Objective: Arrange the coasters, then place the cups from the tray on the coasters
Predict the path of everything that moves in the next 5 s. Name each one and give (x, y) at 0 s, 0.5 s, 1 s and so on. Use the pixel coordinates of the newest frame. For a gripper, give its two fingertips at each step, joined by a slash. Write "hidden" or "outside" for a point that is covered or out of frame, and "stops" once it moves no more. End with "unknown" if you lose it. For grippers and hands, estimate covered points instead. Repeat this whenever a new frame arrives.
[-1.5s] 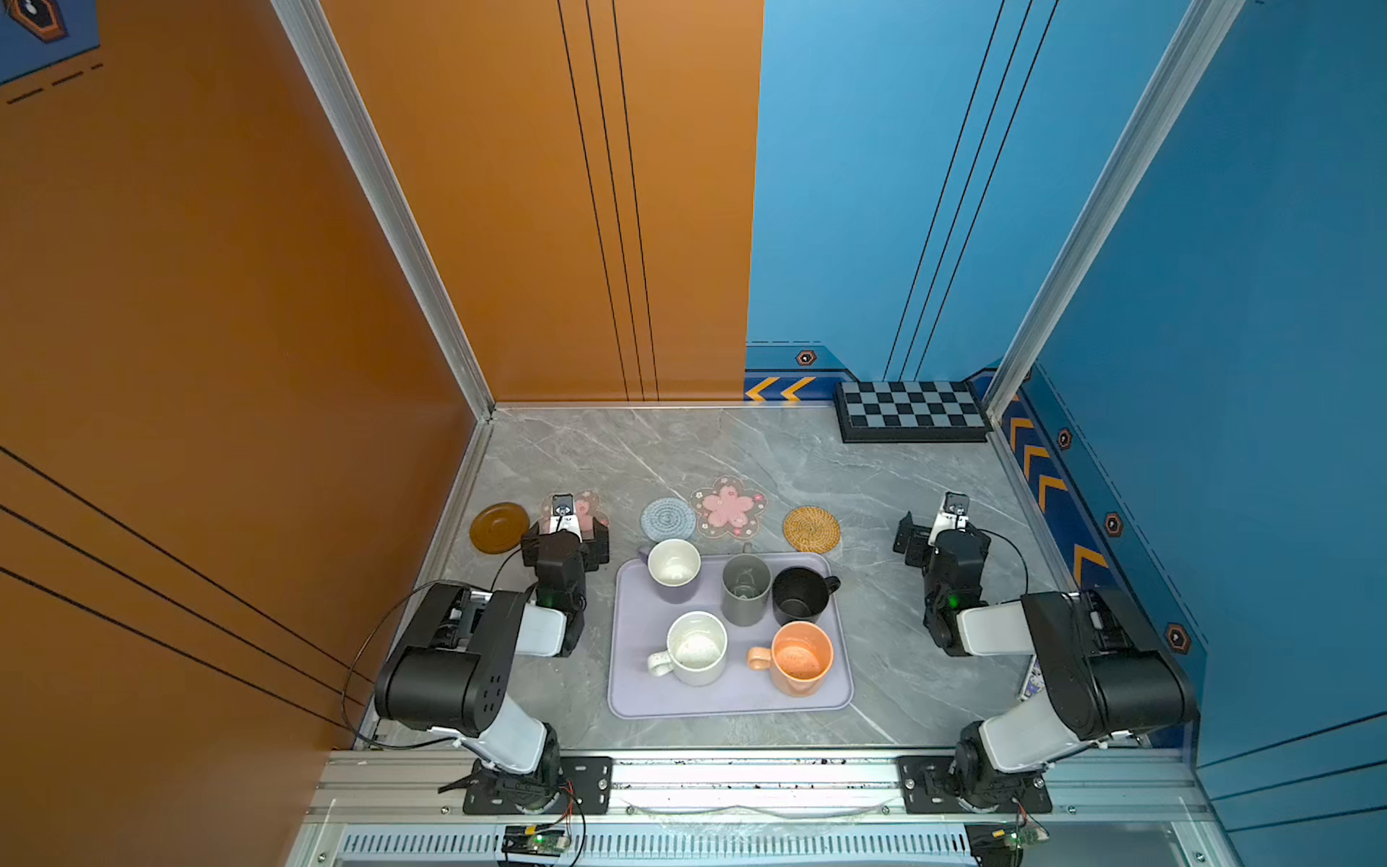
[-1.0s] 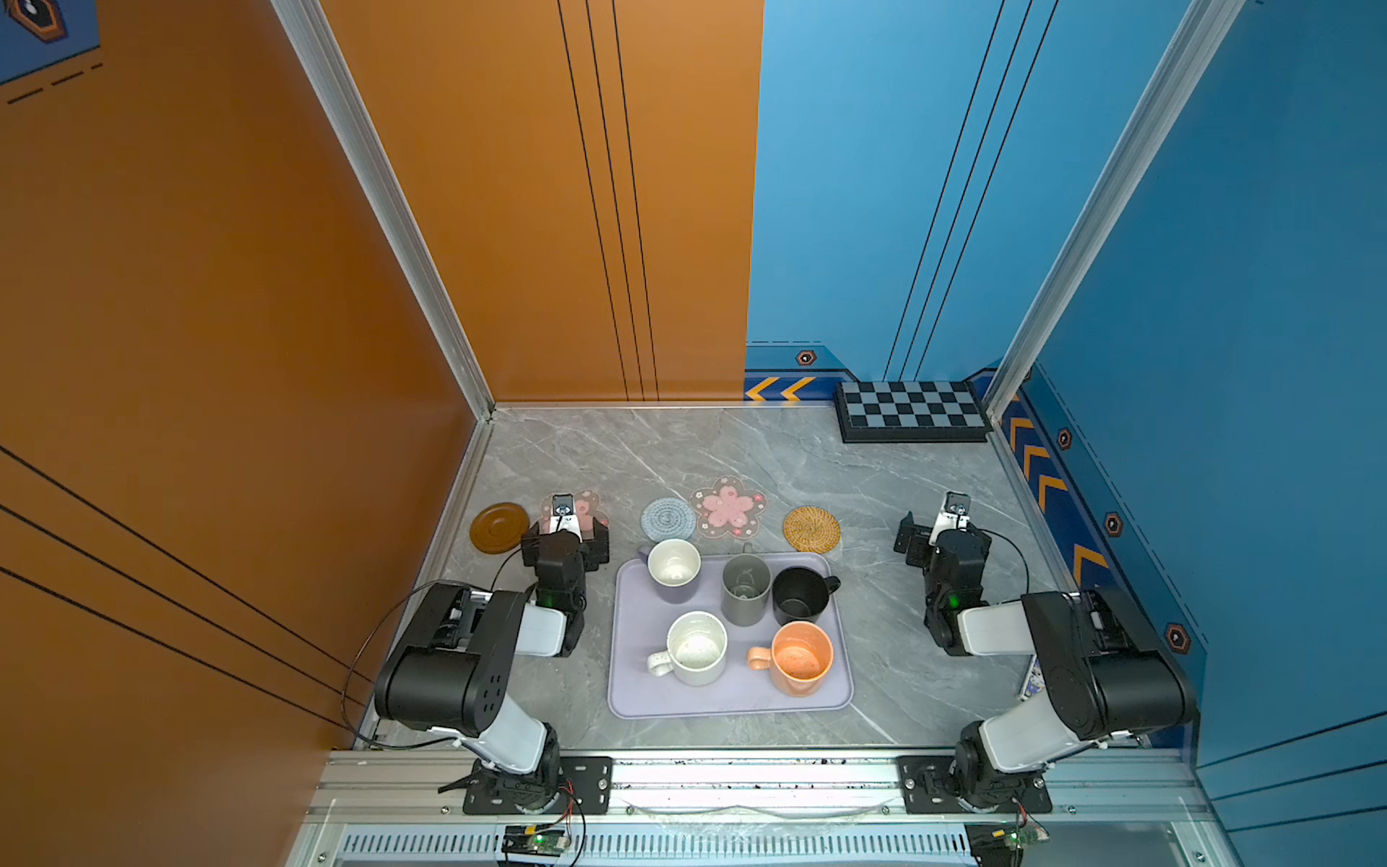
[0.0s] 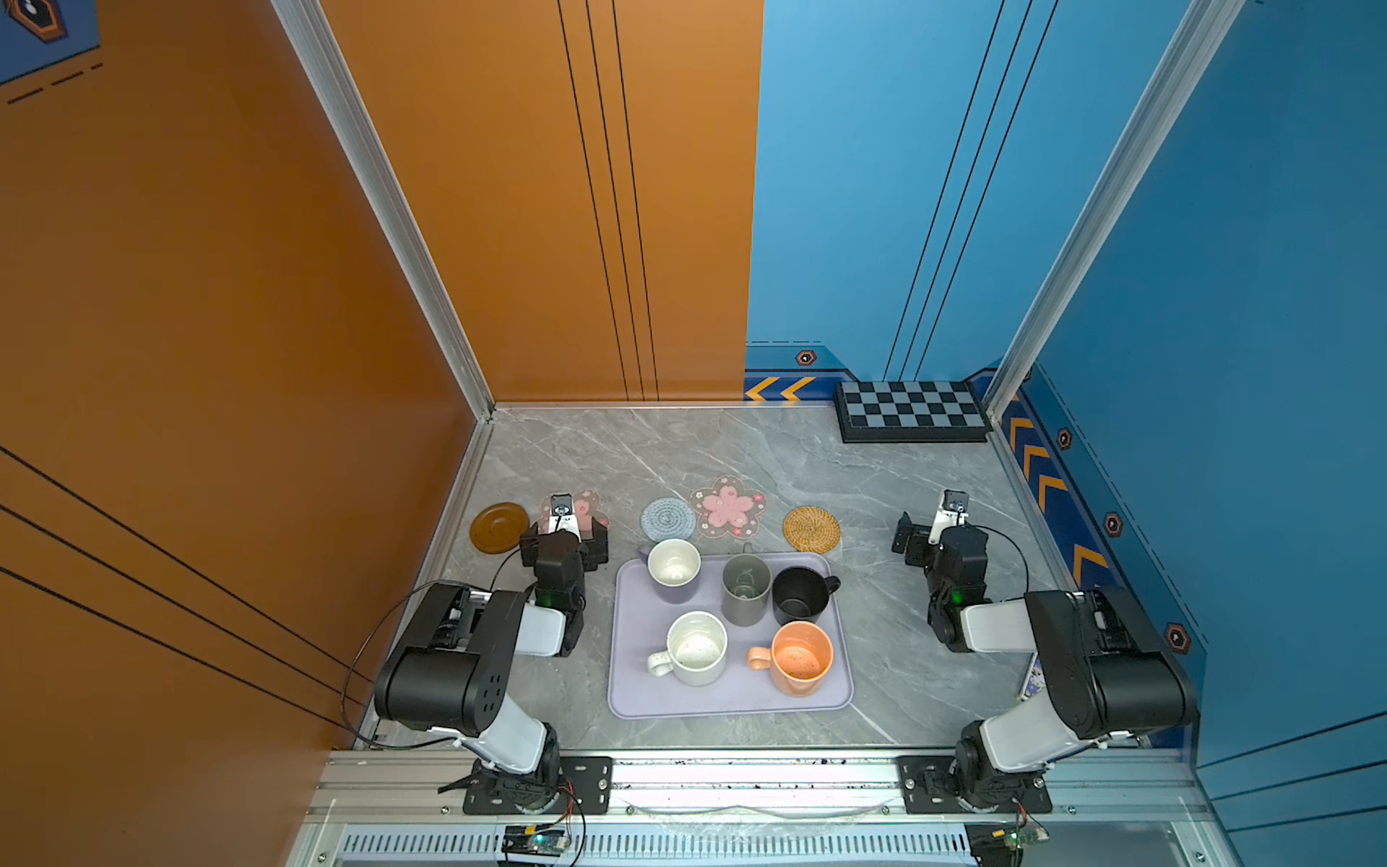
round woven tan coaster: (811, 529) (811, 529) (811, 529) (811, 529) (811, 529) (811, 529) (811, 529) (811, 529) (811, 529) (802, 515) (795, 492)
robot's left gripper: (540, 525)/(591, 521) (542, 471)/(599, 471) (548, 469)/(606, 469) (556, 478)/(613, 469) (550, 484)/(606, 471) (558, 486)/(613, 471) (562, 486)/(617, 473) (560, 484)/(615, 471) (556, 489)/(611, 476) (559, 495)/(613, 481) (566, 504)/(618, 489)
robot's right gripper: (906, 515)/(959, 524) (909, 515)/(963, 524) (929, 447)/(988, 458) (924, 433)/(985, 445) (860, 463)/(917, 462) (821, 489)/(868, 480) (814, 510)/(842, 505) (814, 521)/(834, 519) (813, 528)/(829, 526) (808, 517)/(822, 516) (797, 489)/(811, 489)

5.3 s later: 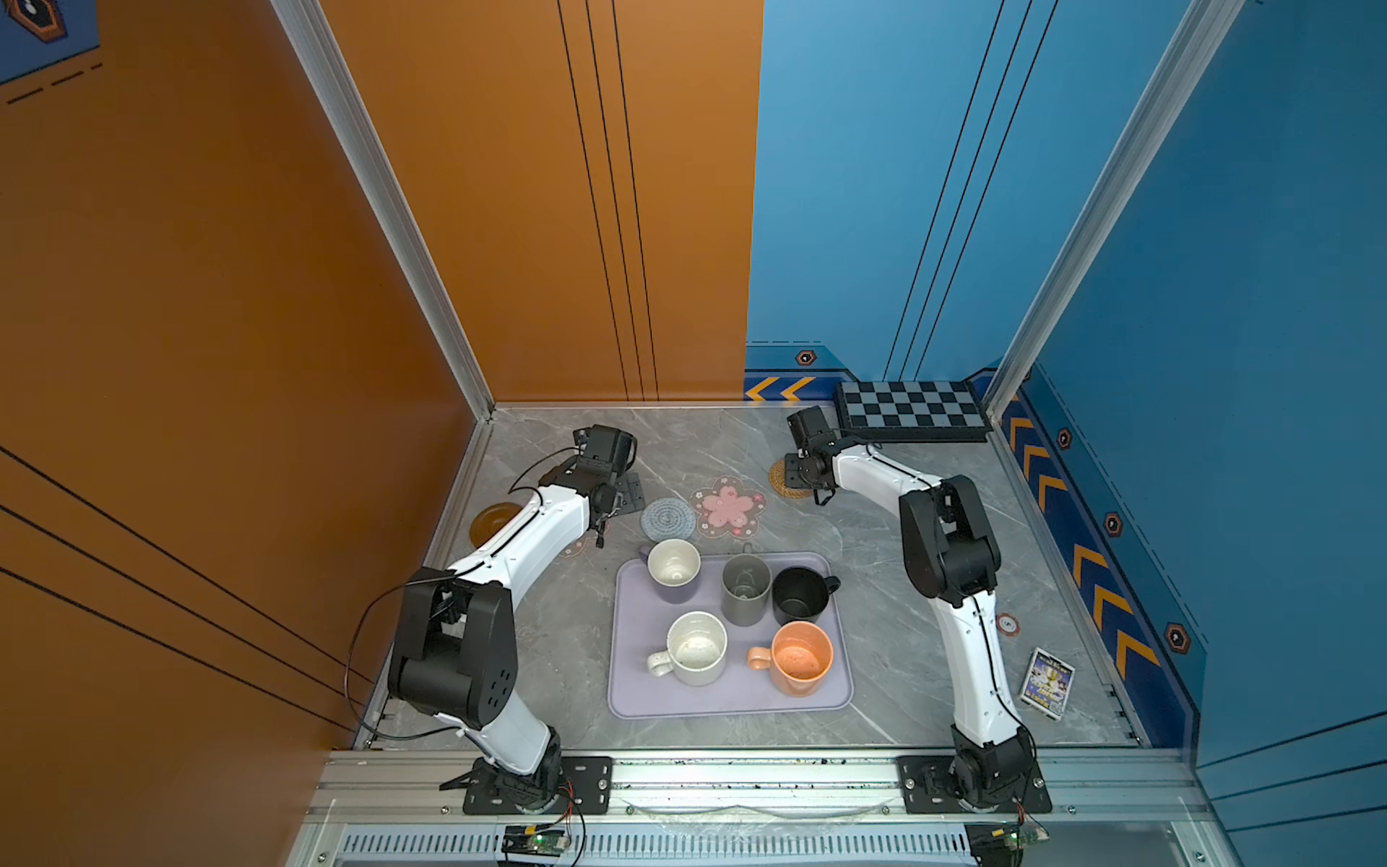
round woven tan coaster: (793, 479) (795, 466) (792, 460) stops
robot's left gripper: (575, 507)/(626, 494) (588, 501)/(638, 489) (596, 504)/(644, 492) (606, 504)/(653, 490) (614, 503)/(661, 489) (609, 493)/(658, 479) (618, 497)/(668, 488) (640, 503)/(667, 498) (680, 504)/(699, 501) (697, 508)/(716, 504) (703, 513)/(722, 509)
robot's right gripper: (798, 475)/(811, 476) (801, 461)/(815, 462) (794, 449)/(808, 450) (790, 444)/(805, 445) (785, 444)/(807, 446) (791, 426)/(817, 427) (765, 493)/(791, 488) (757, 510)/(782, 506) (753, 513)/(778, 510) stops

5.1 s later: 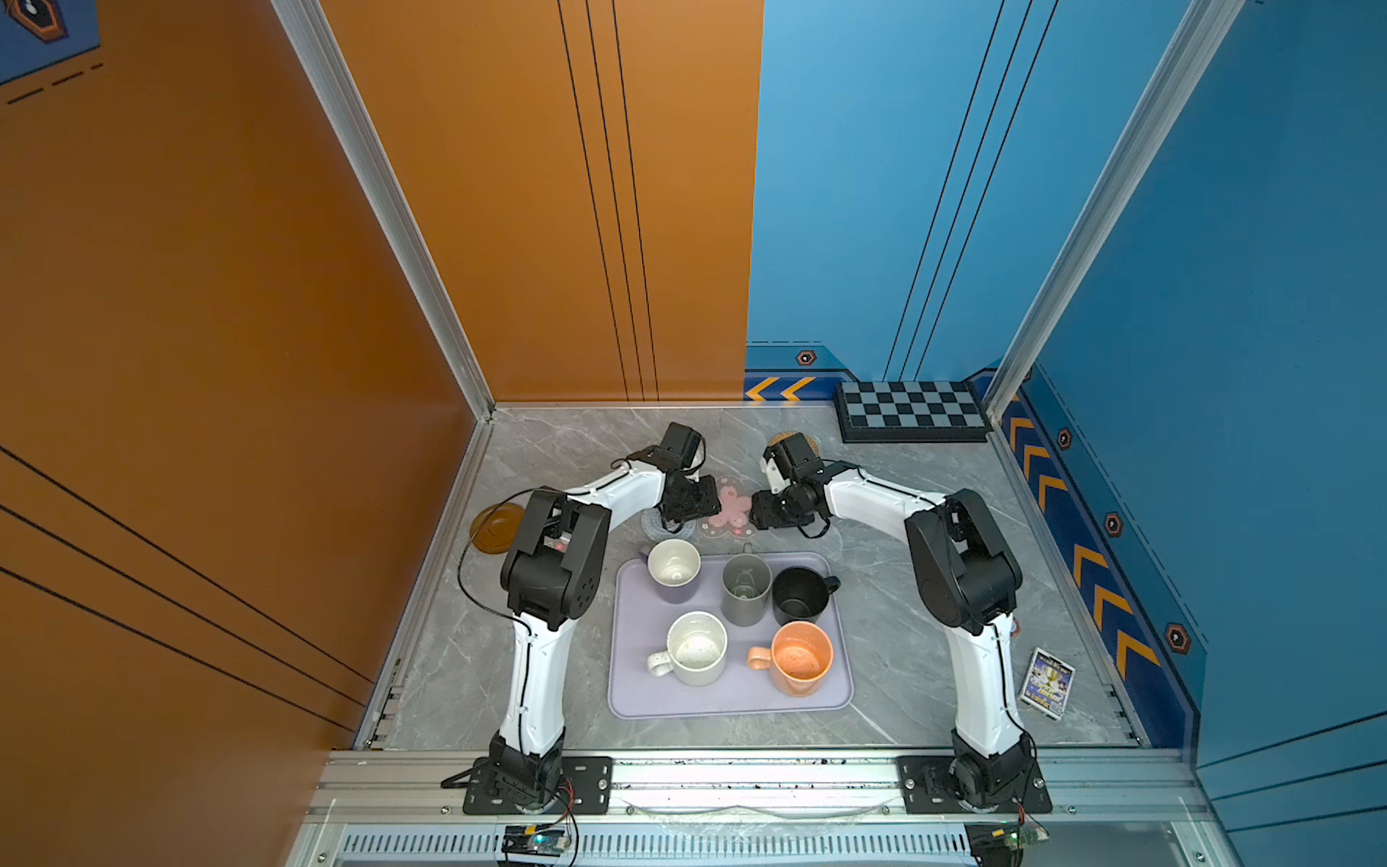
pink flower coaster: (728, 507) (728, 507) (728, 507) (728, 507) (722, 499) (709, 481) (711, 462) stops
robot's left gripper: (703, 513)/(722, 509) (701, 513)/(720, 508) (694, 512)/(712, 507) (702, 512)/(720, 506) (701, 506)/(720, 499) (689, 486)/(707, 478) (689, 468)/(705, 457) (691, 456)/(706, 445) (688, 460)/(703, 448) (678, 461)/(694, 449) (636, 458)/(657, 447)
robot's right gripper: (751, 519)/(775, 517) (751, 519)/(775, 517) (750, 520)/(774, 518) (747, 520)/(772, 518) (733, 506)/(756, 504) (719, 491)/(741, 491) (718, 464)/(739, 466) (721, 456)/(742, 460) (720, 452)/(741, 457) (722, 454)/(747, 458) (756, 463)/(784, 464)

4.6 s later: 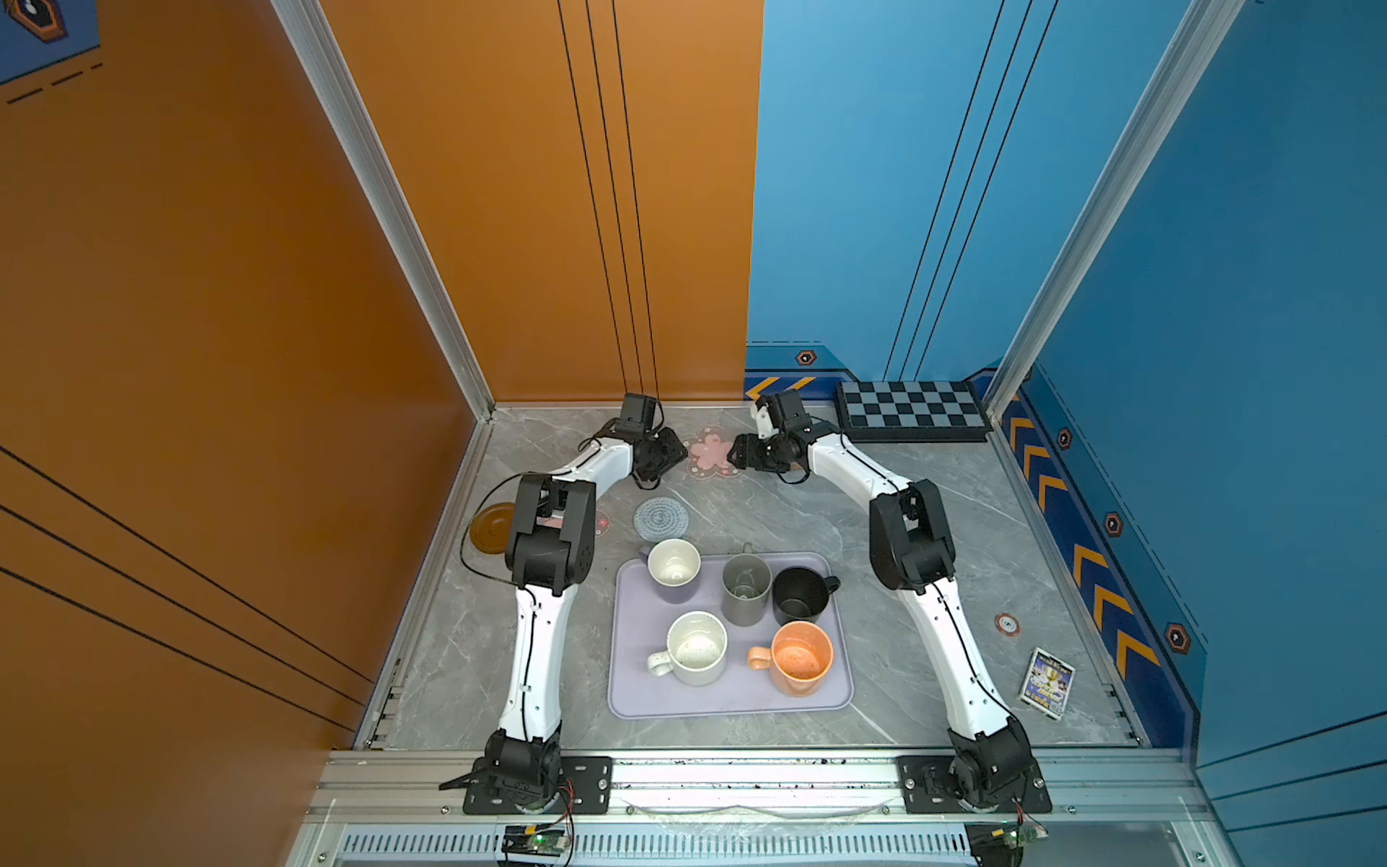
round brown wooden coaster: (501, 527) (501, 527) (501, 527) hidden (501, 527) (501, 527) (505, 520) (544, 477) (594, 451) (633, 451) (634, 451)
robot's left gripper: (670, 463)/(686, 451) (628, 467)/(650, 457) (600, 511)/(625, 500) (515, 531)/(537, 511) (492, 542)/(511, 521) (497, 526)/(513, 507) (510, 510)/(526, 493) (553, 467)/(568, 452) (602, 445)/(617, 432) (641, 446)/(656, 433) (638, 447)/(654, 434)
robot's right gripper: (730, 457)/(755, 460) (761, 463)/(790, 462) (798, 478)/(832, 474) (809, 463)/(845, 459) (809, 457)/(846, 452) (807, 445)/(846, 441) (801, 452)/(838, 448) (799, 459)/(836, 454) (798, 464)/(835, 458) stops

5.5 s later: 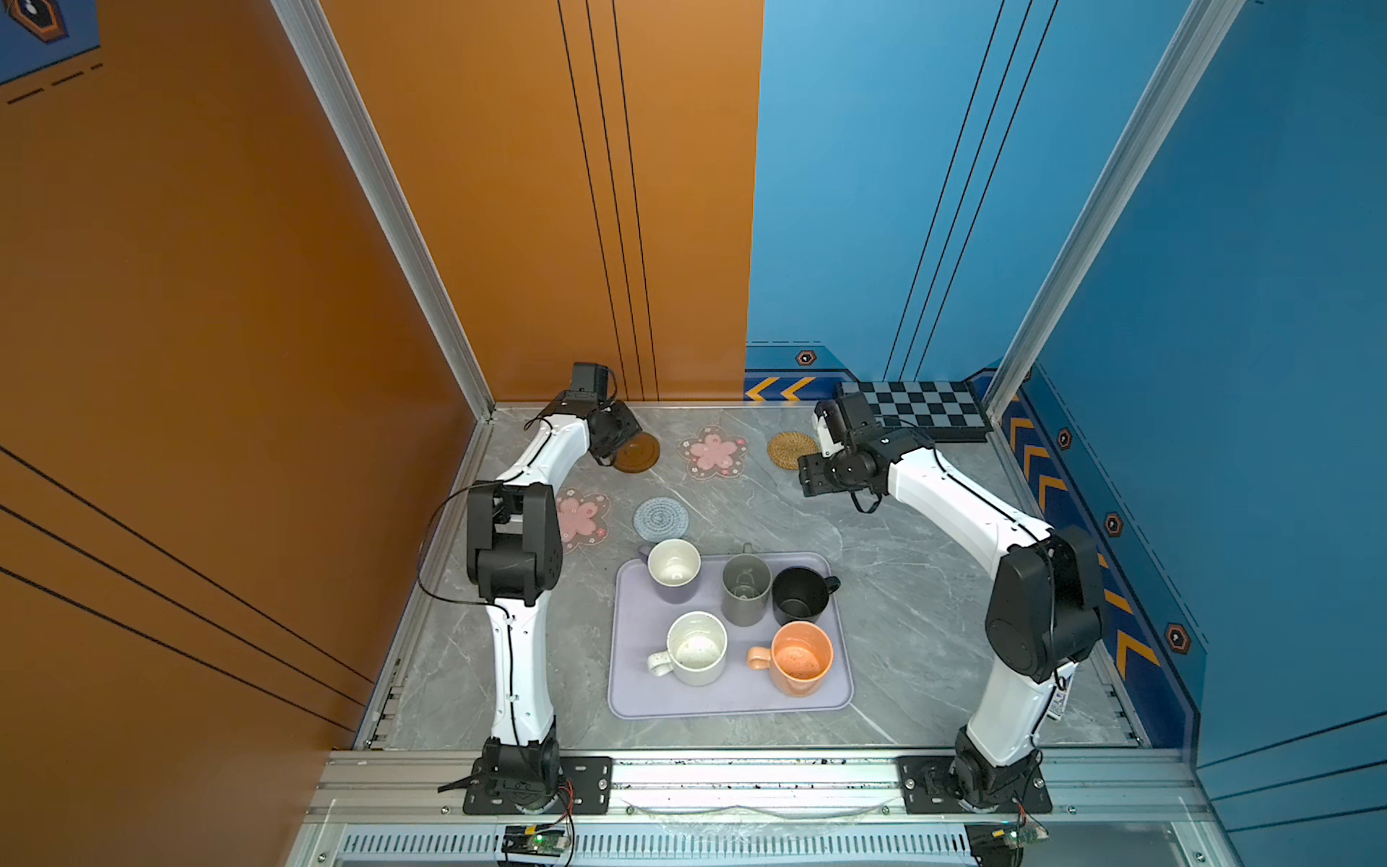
round pale blue coaster: (661, 520) (661, 520) (661, 520) (661, 520) (663, 520) (700, 512) (700, 512) (700, 512) (708, 512) (747, 513) (780, 510)
robot's left gripper: (621, 440)/(638, 426) (619, 483)/(640, 472) (637, 519)/(659, 509) (631, 514)/(651, 504) (637, 518)/(656, 509) (675, 518)/(694, 510) (629, 482)/(647, 471) (594, 493)/(613, 480) (590, 495)/(608, 482) (583, 503)/(602, 489) (583, 508)/(602, 494)
robot's right gripper: (801, 479)/(837, 473) (790, 494)/(825, 487) (788, 501)/(823, 494) (769, 504)/(803, 496) (755, 507)/(789, 498) (747, 502)/(780, 494) (717, 511)/(744, 504) (688, 505)/(710, 500) (692, 507)/(705, 505) (743, 510)/(755, 509) (774, 509)/(787, 509)

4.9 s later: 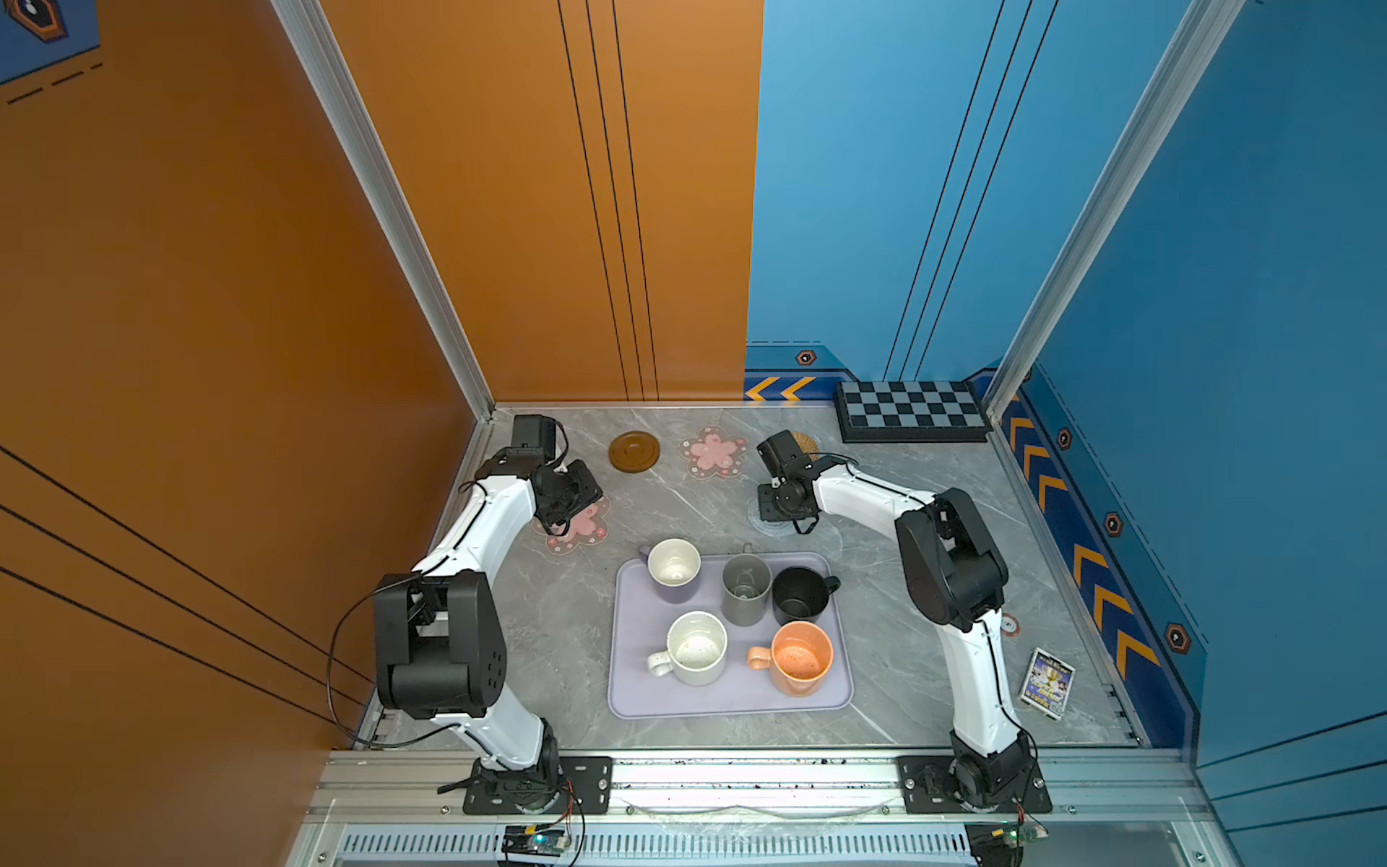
robot's left gripper: (583, 505)/(602, 492) (580, 514)/(600, 500) (584, 514)/(604, 501) (582, 514)/(602, 501) (550, 521)/(572, 506) (518, 520)/(542, 503) (520, 508)/(543, 491) (527, 523)/(550, 506) (528, 527)/(549, 507) (517, 521)/(535, 499) (532, 520)/(549, 499)
robot's right gripper: (771, 509)/(783, 508) (788, 505)/(801, 505) (785, 506)/(799, 507) (779, 508)/(794, 508) (785, 475)/(809, 477) (786, 469)/(813, 471) (787, 470)/(815, 471) (792, 470)/(821, 471) (804, 477)/(833, 478) stops

